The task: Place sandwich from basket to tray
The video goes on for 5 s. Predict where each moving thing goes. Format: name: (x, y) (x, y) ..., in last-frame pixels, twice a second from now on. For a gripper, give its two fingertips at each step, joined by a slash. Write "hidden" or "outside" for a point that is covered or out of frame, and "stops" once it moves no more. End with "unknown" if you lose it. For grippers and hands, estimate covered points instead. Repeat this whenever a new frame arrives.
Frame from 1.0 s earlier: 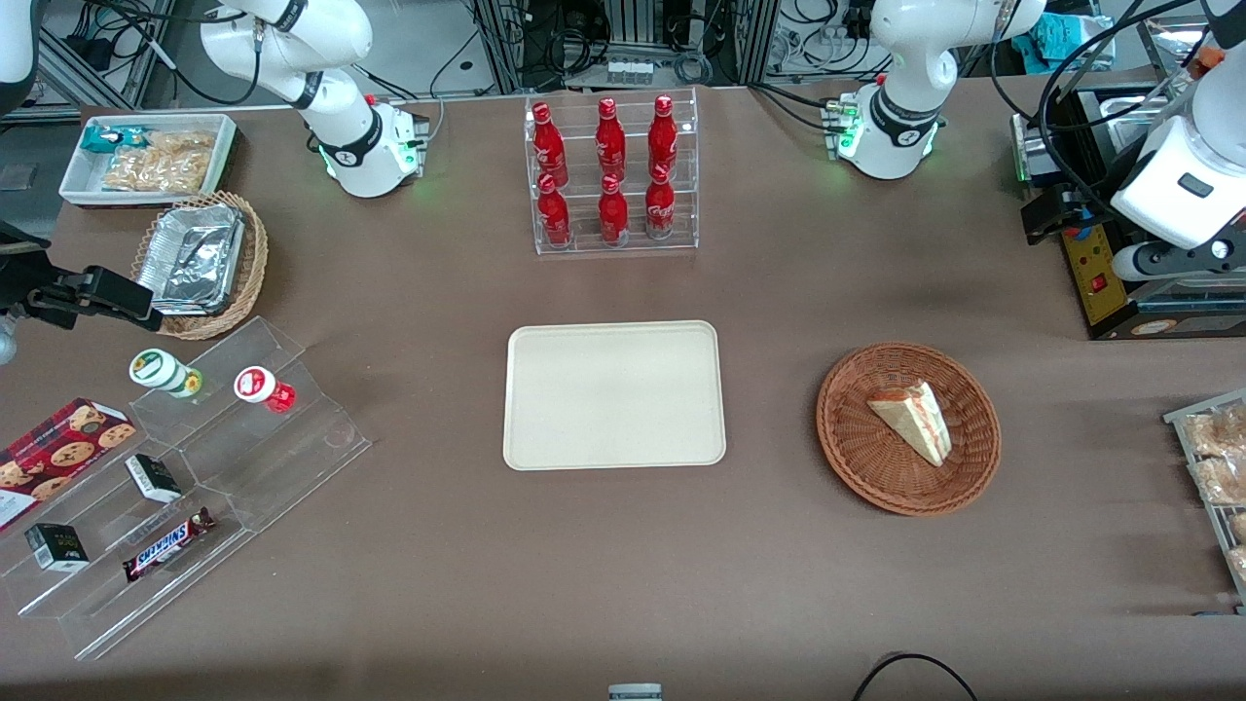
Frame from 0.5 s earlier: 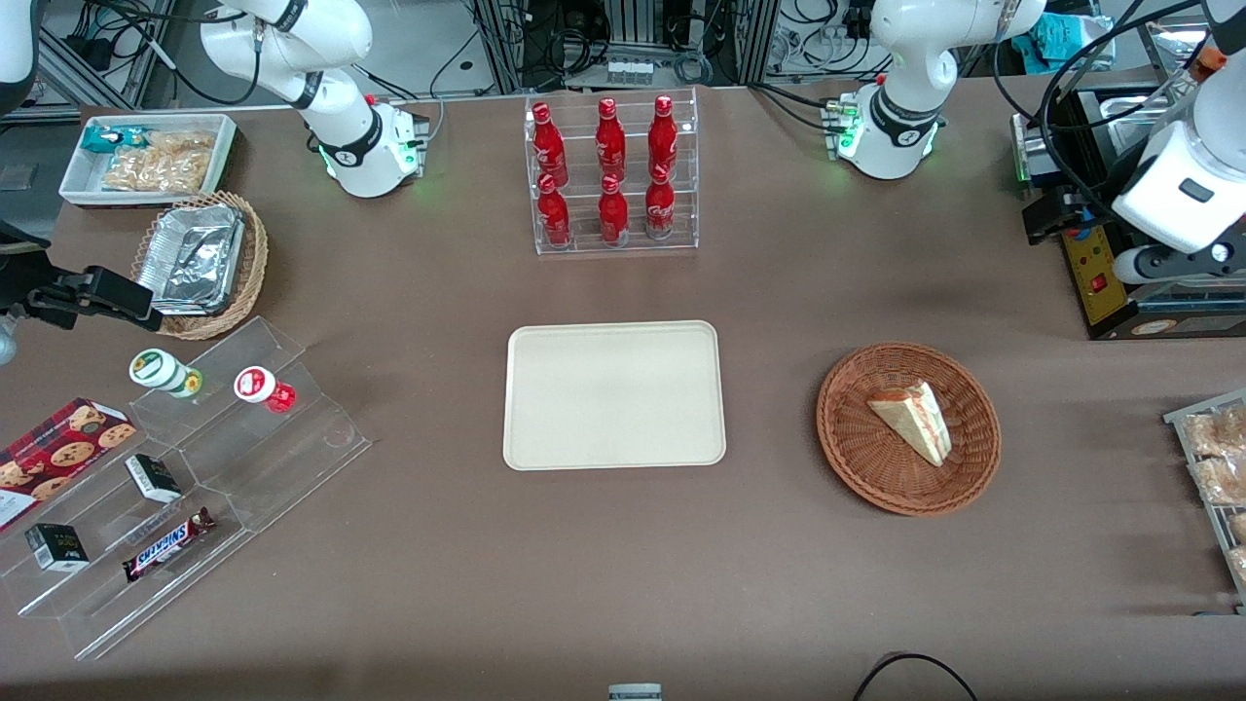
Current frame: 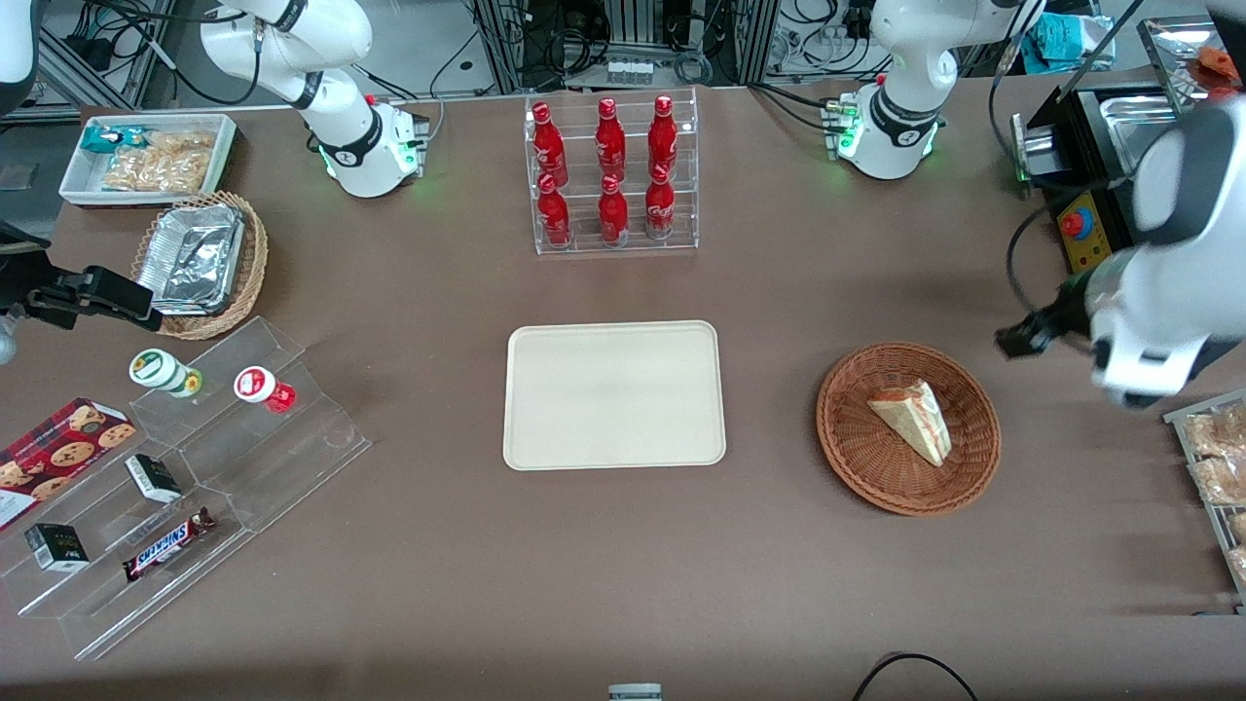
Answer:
triangular sandwich: (913, 419) (913, 419) (897, 410) (881, 400) (864, 391) (693, 411) (609, 397) (602, 389) stops
gripper: (1003, 339)/(1060, 296) (932, 417)/(972, 374) (897, 421)/(932, 383) (903, 421)/(924, 399) (869, 395)/(880, 386) (680, 375)/(691, 371) (609, 365)/(621, 365) (602, 368)/(615, 368) (587, 361)/(631, 360) (736, 373)/(801, 367) (927, 316)/(1000, 304)

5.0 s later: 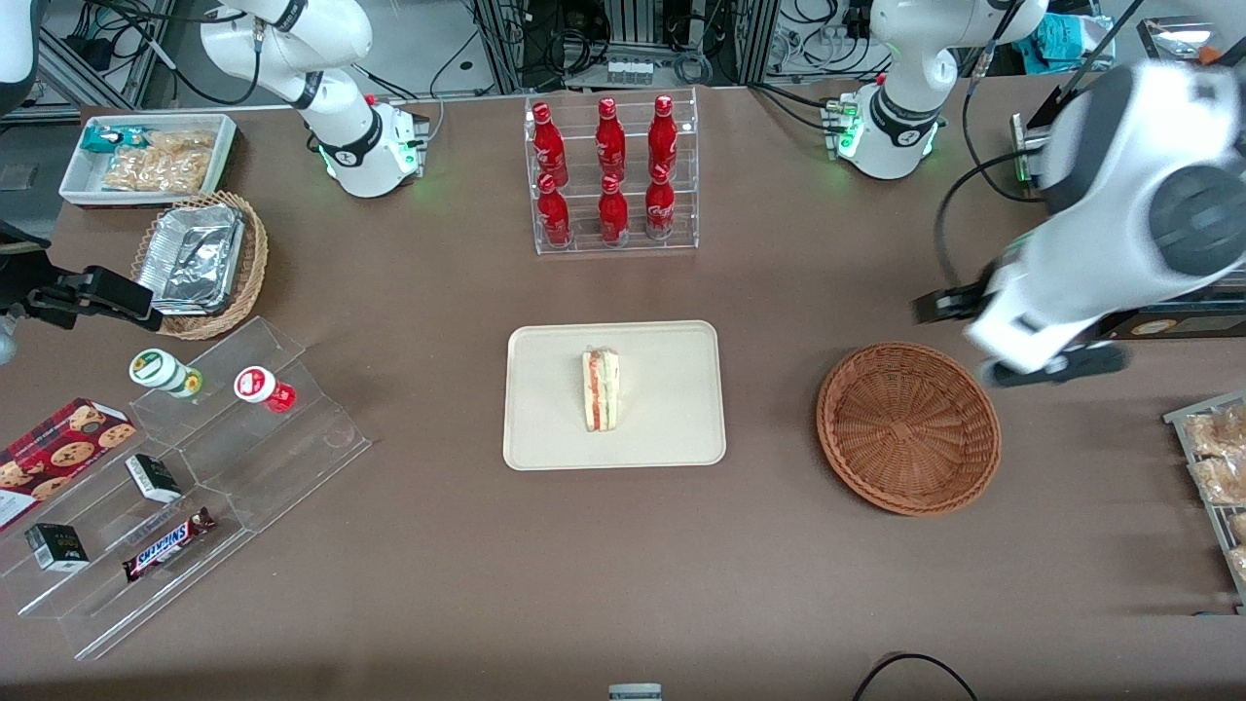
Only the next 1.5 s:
gripper: (927, 316)/(1000, 304) (1027, 258)/(1106, 235) stops

